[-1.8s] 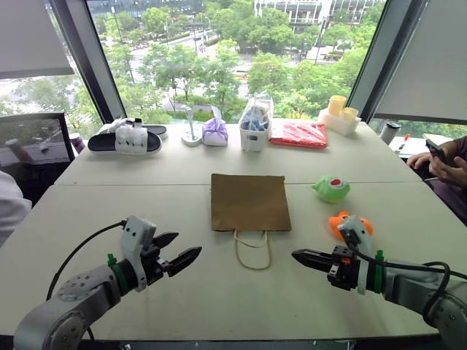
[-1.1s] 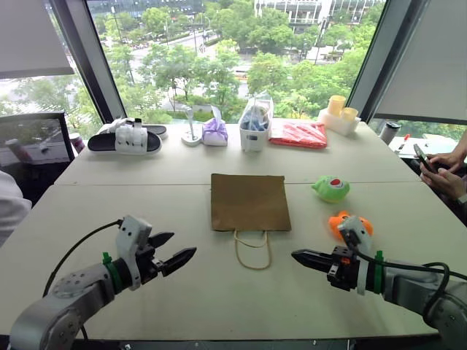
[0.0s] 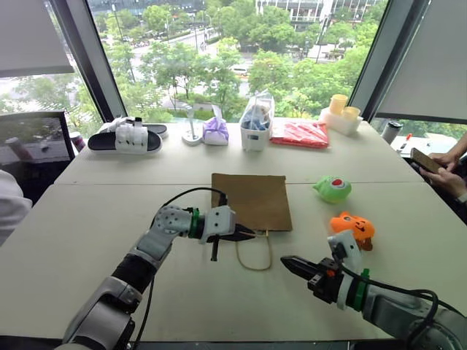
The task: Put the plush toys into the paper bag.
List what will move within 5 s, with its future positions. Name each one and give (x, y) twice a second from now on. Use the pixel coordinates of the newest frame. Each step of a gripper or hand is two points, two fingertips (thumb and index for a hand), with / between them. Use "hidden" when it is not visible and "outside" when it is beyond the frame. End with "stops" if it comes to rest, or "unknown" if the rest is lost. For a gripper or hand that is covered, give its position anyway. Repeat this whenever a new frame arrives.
orange plush toy: (353, 229) (344, 226) (341, 225) (339, 225) (340, 225) (341, 225) (339, 225) (336, 212) (311, 202) (272, 202) (256, 203)
green plush toy: (333, 190) (324, 187) stops
dark smartphone: (427, 161) (410, 158) (403, 158) (396, 157) (401, 162) (407, 167) (408, 169) (409, 170) (418, 179) (431, 191) hidden
left gripper: (255, 233)/(256, 236) (263, 189)/(263, 192) (266, 165)/(266, 167) (285, 149)/(285, 152) (277, 151)/(278, 154) (270, 153)/(270, 155) (271, 154)/(271, 156) (268, 152)/(268, 154) (268, 148)/(268, 150) (271, 142)/(271, 144) (267, 142)/(268, 145)
right gripper: (280, 259)/(282, 257) (251, 226)/(252, 223) (247, 217)/(248, 214) (247, 211)/(254, 206) (277, 202)/(293, 195) (307, 192)/(333, 183) (321, 214)/(347, 204) (322, 211)/(340, 203) (302, 202)/(314, 197) (264, 203)/(274, 195) (262, 202)/(275, 187)
human hand on the left: (434, 161)/(428, 157) (410, 154)/(404, 152) (404, 155)/(397, 150) (405, 158)/(398, 155) (404, 160)/(396, 156) (402, 161)/(395, 158) (402, 161)/(394, 158) (397, 158)/(389, 155) (403, 166)/(395, 162) (416, 183)/(408, 177) (420, 186)/(412, 181)
human hand on the right: (439, 169)/(420, 170) (422, 164)/(408, 168) (414, 163)/(405, 169) (408, 164)/(400, 168) (412, 168)/(404, 171) (417, 173)/(408, 174) (417, 172)/(408, 173) (415, 173)/(407, 173) (422, 180)/(413, 180) (434, 192)/(424, 190) (442, 199)/(432, 197)

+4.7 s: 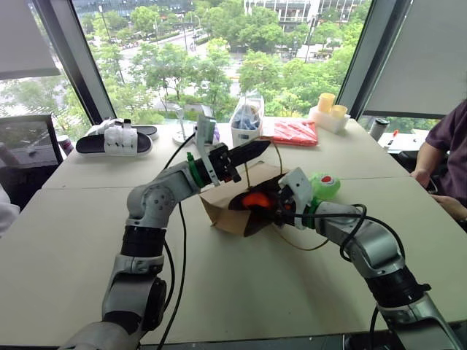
brown paper bag: (248, 199) (249, 200) (251, 200) (252, 201) (252, 202) (251, 202) (250, 203) (253, 200) (254, 201) (257, 200) (264, 193)
orange plush toy: (260, 202) (254, 204) (248, 205) (245, 207) (246, 207) (245, 207) (246, 208) (248, 207) (249, 208) (252, 209) (260, 210)
green plush toy: (323, 186) (321, 186) (320, 186) (326, 183) (328, 187) (292, 209) (278, 211) (275, 205) (276, 207) (278, 206) (282, 191)
left gripper: (270, 141)/(271, 143) (265, 144)/(266, 146) (261, 146)/(261, 149) (260, 147)/(260, 149) (266, 141)/(266, 143) (267, 137)/(267, 139) (256, 133)/(257, 135) (255, 128)/(256, 130) (256, 128)/(257, 130) (255, 127)/(256, 129) (249, 120)/(250, 122)
right gripper: (249, 207)/(259, 190) (271, 199)/(285, 185) (293, 191)/(311, 180) (316, 184)/(331, 176) (323, 191)/(332, 182) (287, 211)/(297, 202) (264, 207)/(273, 195) (293, 209)/(314, 200) (324, 251)/(325, 249) (305, 234)/(306, 232) (333, 195)/(334, 193)
human hand on the right: (441, 197)/(431, 195) (442, 200)/(433, 198) (444, 202)/(436, 200) (446, 204)/(438, 202) (449, 192)/(442, 193) (452, 168)/(449, 174) outside outside outside outside outside

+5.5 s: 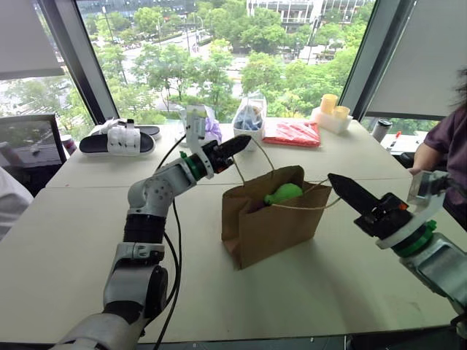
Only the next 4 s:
brown paper bag: (272, 216) (273, 217) (271, 217) (274, 217) (276, 217) (279, 218) (285, 209) (282, 209) (277, 208)
left gripper: (250, 135)/(251, 137) (233, 139)/(236, 140) (202, 195)/(212, 201) (224, 203)/(240, 229) (233, 205)/(250, 231) (252, 214)/(256, 217) (253, 196)/(258, 199) (252, 197)/(258, 217) (207, 190)/(215, 209)
right gripper: (328, 176)/(329, 173) (343, 195)/(347, 186) (301, 236)/(302, 234) (268, 236)/(270, 233) (258, 231)/(259, 229) (258, 237)/(260, 235) (261, 273)/(263, 271) (266, 283)/(268, 281) (282, 260)/(284, 258)

